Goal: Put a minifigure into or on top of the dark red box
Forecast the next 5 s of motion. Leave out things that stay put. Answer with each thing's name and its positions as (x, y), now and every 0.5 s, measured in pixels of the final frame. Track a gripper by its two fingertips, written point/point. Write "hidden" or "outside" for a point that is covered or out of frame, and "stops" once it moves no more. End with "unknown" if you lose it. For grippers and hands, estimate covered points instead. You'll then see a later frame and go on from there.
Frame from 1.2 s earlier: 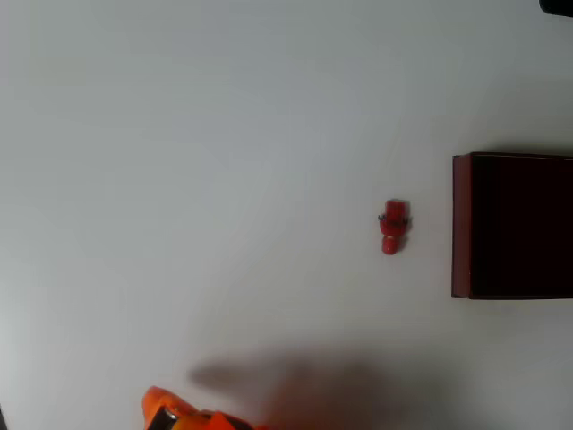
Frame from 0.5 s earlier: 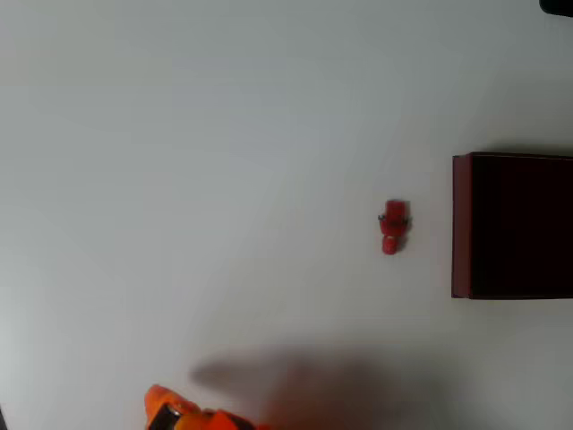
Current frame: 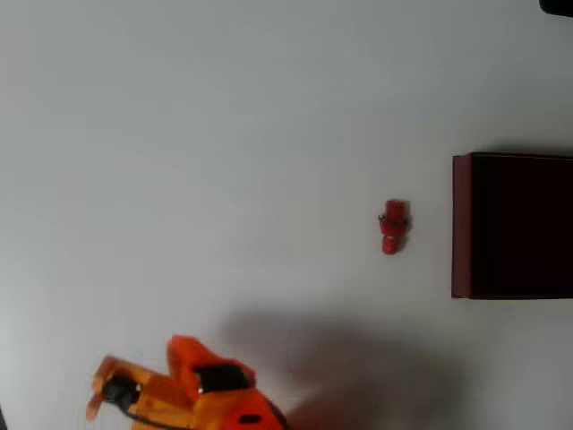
gripper: (173, 343)/(173, 341) (267, 314)/(284, 306) (328, 308)/(361, 303) (356, 272)/(392, 270) (380, 253)/(413, 254) (378, 252)/(411, 253) (372, 243)/(402, 243) (375, 237)/(384, 238) (375, 237)/(381, 236) (441, 226)/(447, 224) (527, 255)/(537, 252)

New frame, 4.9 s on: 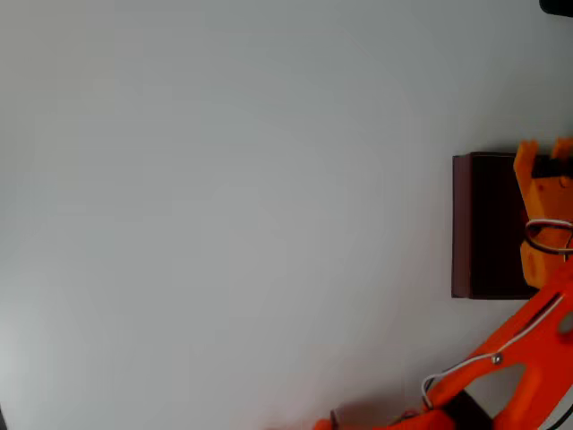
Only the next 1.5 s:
gripper: (532, 253)/(539, 251) (505, 239)/(517, 234) (318, 267)/(324, 256) (174, 366)/(174, 366)

